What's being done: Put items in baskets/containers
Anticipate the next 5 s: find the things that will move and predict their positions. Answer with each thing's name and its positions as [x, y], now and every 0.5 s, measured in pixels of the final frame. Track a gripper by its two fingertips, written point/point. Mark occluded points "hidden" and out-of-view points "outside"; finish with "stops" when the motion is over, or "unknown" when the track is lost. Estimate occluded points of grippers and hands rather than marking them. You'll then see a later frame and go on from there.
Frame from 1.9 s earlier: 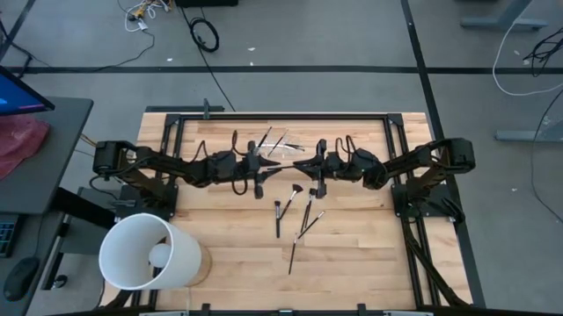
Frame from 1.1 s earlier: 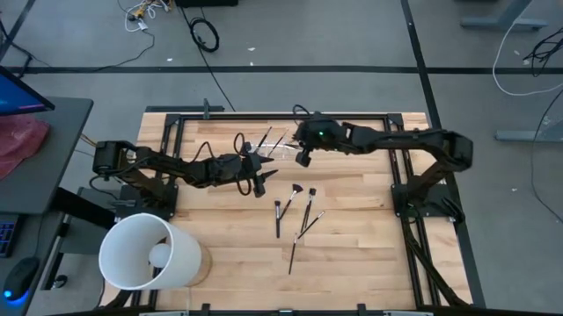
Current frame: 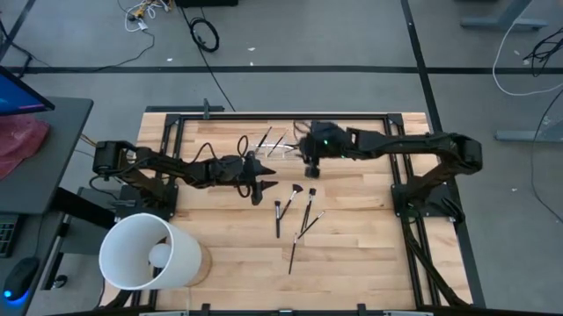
medium black makeup brush: [305, 216] [305, 216] [305, 216] [304, 215] [299, 208] [294, 203] stops
slim light-tipped makeup brush: [311, 225] [311, 225] [311, 225] [308, 225] [304, 219] [303, 214] hidden hidden hidden [286, 175] [284, 154]
robot's left gripper: [276, 173]/[278, 183] [276, 174]/[278, 184] [279, 177]/[281, 187] [278, 174]/[281, 183] [285, 188]/[287, 198] [298, 198]/[299, 206] [298, 197]/[299, 204] [297, 198]/[299, 204] [297, 200]/[297, 201] [286, 175]/[287, 176] [278, 162]/[278, 163]
robot's right gripper: [294, 155]/[296, 146] [309, 218]/[306, 209] [318, 220]/[315, 214] [316, 224]/[312, 218] [312, 220]/[311, 219] [308, 209]/[308, 209] [305, 202]/[305, 201] [304, 202]/[304, 201] [300, 195]/[300, 192] [302, 191]/[301, 185] [304, 169]/[305, 164]

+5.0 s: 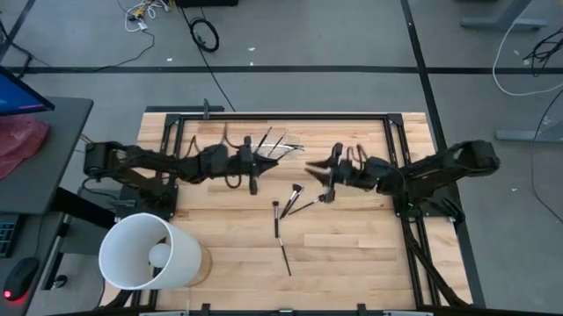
slim light-tipped makeup brush: [284, 154] [284, 143] [281, 135] [285, 136] [279, 141] stops
long thin makeup brush: [285, 256] [285, 256] [285, 256] [285, 256] [285, 256] [285, 256] [285, 256] [285, 256] [285, 256] [288, 253] [294, 246]
robot's left gripper: [278, 162]/[278, 163] [285, 148]/[286, 149] [283, 139]/[283, 139] [287, 139]/[287, 139] [285, 138]/[287, 140] [288, 136]/[291, 141] [290, 179]/[291, 185] [284, 227]/[281, 233] [285, 242]/[281, 247] [283, 239]/[279, 244] [282, 237]/[281, 238]
robot's right gripper: [304, 169]/[305, 164] [290, 156]/[291, 151] [293, 147]/[296, 143] [293, 151]/[295, 147] [293, 152]/[295, 147] [292, 154]/[295, 149] [291, 188]/[291, 183] [291, 187]/[291, 182] [291, 188]/[291, 183] [291, 188]/[291, 183] [296, 210]/[295, 205]

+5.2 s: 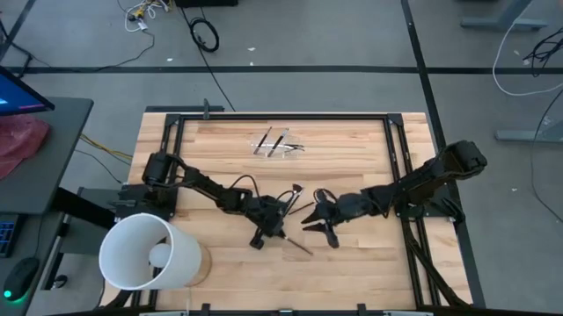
long thin makeup brush: [296, 244] [302, 227] [305, 222] [306, 221] [306, 221] [305, 221] [304, 220] [304, 219] hidden hidden hidden
robot's left gripper: [285, 233]/[285, 233] [291, 220]/[291, 220] [292, 220]/[292, 220] [294, 214]/[293, 216] [298, 213]/[295, 223] [295, 216]/[293, 225] [294, 214]/[293, 220] [294, 216]/[293, 217] [276, 197]/[275, 198] [260, 132]/[259, 133] [249, 130]/[249, 130]

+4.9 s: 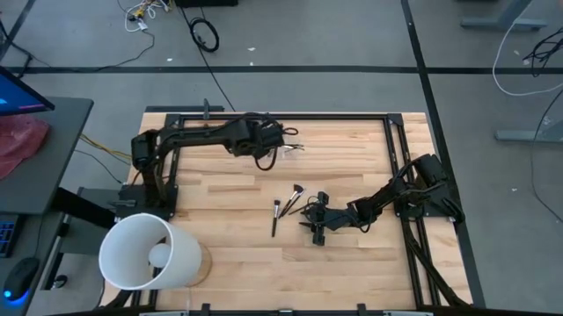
large fluffy makeup brush: [289, 201] [289, 201] [289, 201] [289, 201] [289, 201] [289, 201] [289, 201] [281, 185] [276, 177] stops
medium black makeup brush: [293, 203] [293, 203] [293, 203] [293, 203] [293, 203] [293, 203] [293, 203] hidden hidden hidden [281, 176]
short thick makeup brush: [275, 219] [275, 219] [275, 219] [275, 219] [275, 219] [275, 219] [275, 219] [267, 218] stops
robot's left gripper: [250, 127]/[249, 127] [252, 131]/[251, 131] [258, 140]/[256, 141] [268, 131]/[264, 137] [273, 149]/[273, 155] [287, 184]/[288, 189] [291, 184]/[291, 188] [302, 194]/[302, 198] stops
robot's right gripper: [299, 224]/[301, 215] [299, 224]/[301, 215] [299, 224]/[301, 215] [299, 224]/[300, 215] [300, 221]/[301, 211] [314, 211]/[314, 201] [312, 206]/[312, 197] [312, 202]/[312, 202] stops

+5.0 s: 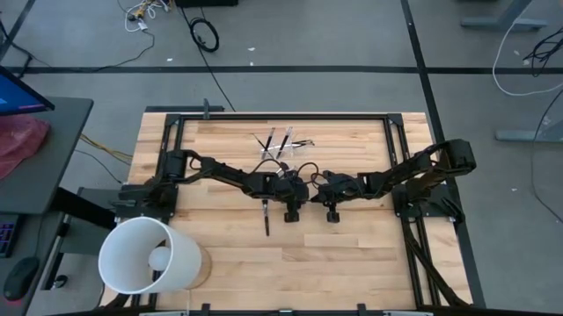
flat wide makeup brush: [303, 201] [295, 185] [288, 170] [283, 159] [284, 167] [283, 166] [284, 162] [285, 145] stops
robot's left gripper: [305, 197]/[305, 202] [303, 200]/[303, 200] [284, 171]/[284, 172] [279, 162]/[279, 163] [286, 167]/[286, 168] [287, 168]/[287, 169] [286, 166]/[286, 168] [281, 155]/[283, 161] [280, 155]/[282, 162] [280, 155]/[282, 162] [274, 169]/[276, 174]
robot's right gripper: [311, 201]/[311, 201] [307, 199]/[307, 196] [307, 199]/[306, 190] [306, 192]/[306, 184] [289, 169]/[290, 161] [284, 167]/[284, 161] [283, 163]/[283, 163] [285, 146]/[286, 146] [285, 134]/[285, 134] [283, 142]/[285, 139] [278, 150]/[281, 141]

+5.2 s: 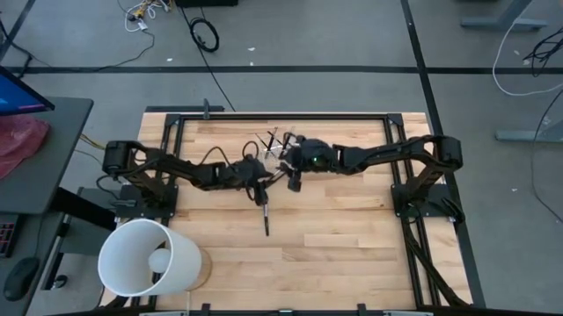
robot's right gripper: [276, 165]/[278, 157] [276, 177]/[277, 168] [278, 179]/[279, 170] [284, 185]/[286, 176] [294, 181]/[297, 176] [281, 177]/[284, 173] [282, 171]/[283, 170] [281, 169]/[283, 166] [280, 173]/[282, 171] stops

